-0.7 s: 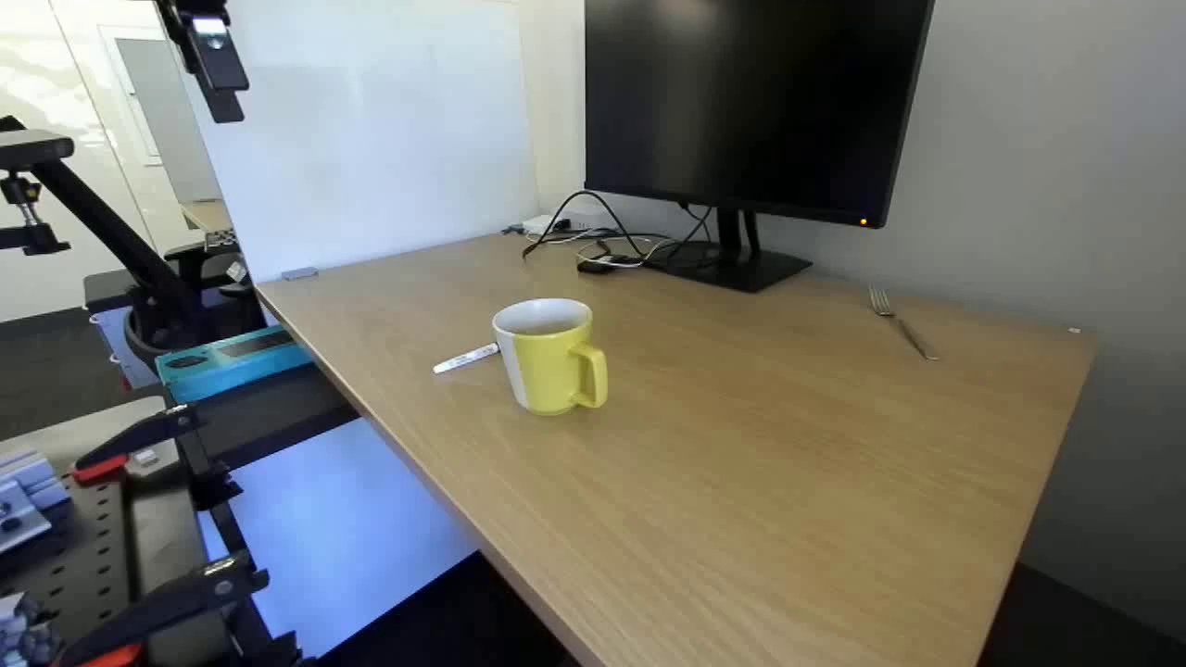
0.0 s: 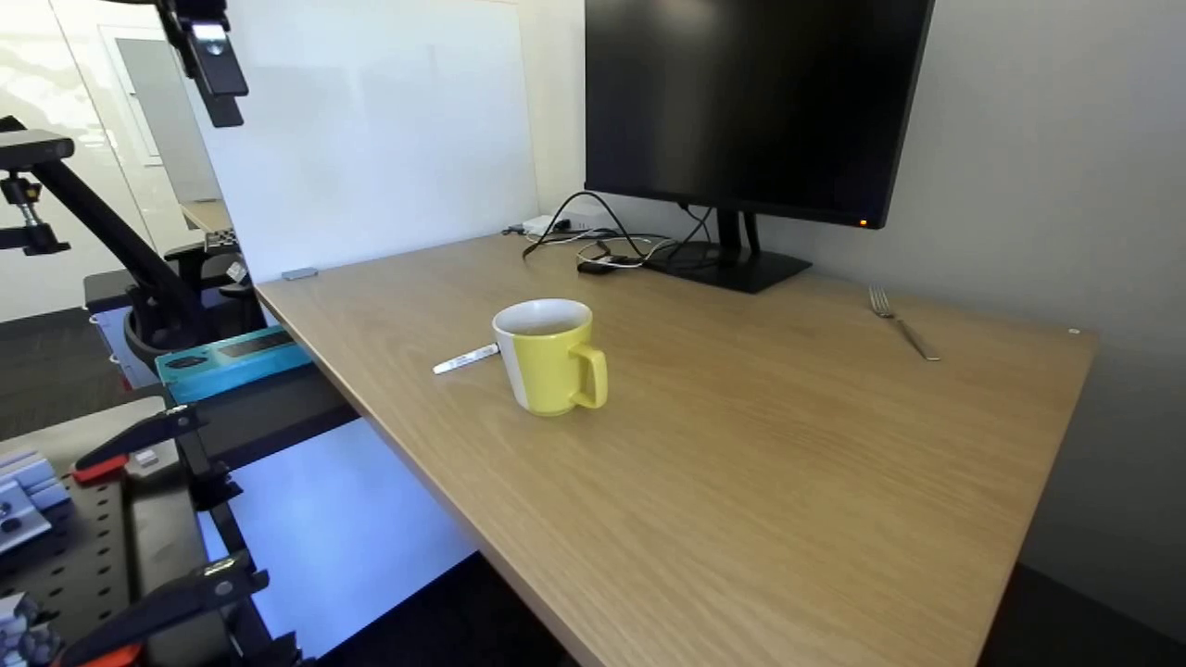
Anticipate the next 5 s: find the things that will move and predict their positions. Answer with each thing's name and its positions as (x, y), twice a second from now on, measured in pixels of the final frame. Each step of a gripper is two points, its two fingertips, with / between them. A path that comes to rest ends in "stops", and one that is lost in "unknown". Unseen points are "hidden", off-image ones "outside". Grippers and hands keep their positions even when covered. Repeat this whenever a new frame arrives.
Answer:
yellow and white mug: (549, 356) (549, 356) (549, 356) (549, 356) (549, 356) (549, 356) (549, 356) (548, 356) (544, 356) (555, 327) (528, 259)
gripper: (234, 90)/(229, 122) (241, 84)/(234, 116) (309, 119)/(287, 140) (386, 184)/(356, 190) (466, 233)/(429, 231) (519, 293)/(478, 284) (544, 325)/(501, 310) (534, 346)/(503, 331) (520, 345)/(510, 339) (537, 308)/(533, 306) (510, 241)/(506, 240)

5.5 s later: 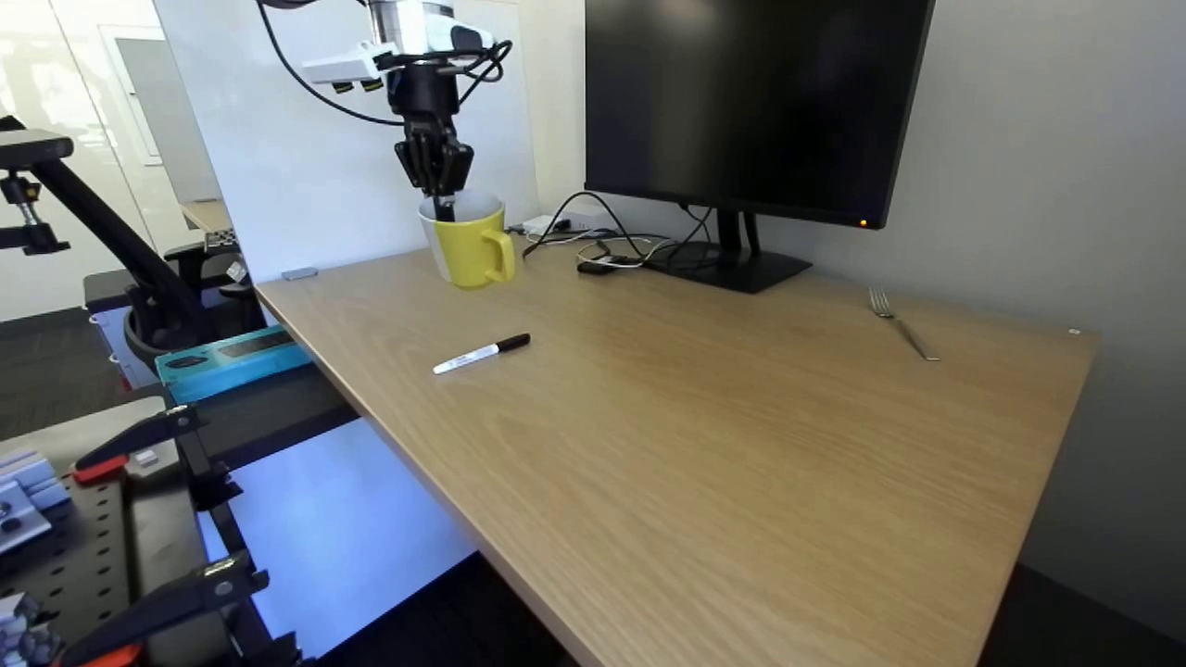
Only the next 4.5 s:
yellow and white mug: (465, 241) (451, 227) (456, 235) (466, 252) (470, 268) (471, 280) stops
gripper: (447, 225)/(443, 224) (430, 215)/(426, 215) (433, 229)/(428, 230) (445, 242)/(440, 242) (449, 267)/(445, 267) (449, 272)/(445, 273) (459, 265)/(440, 268) (470, 218)/(430, 229) (468, 147)/(428, 161) (465, 88)/(429, 104)

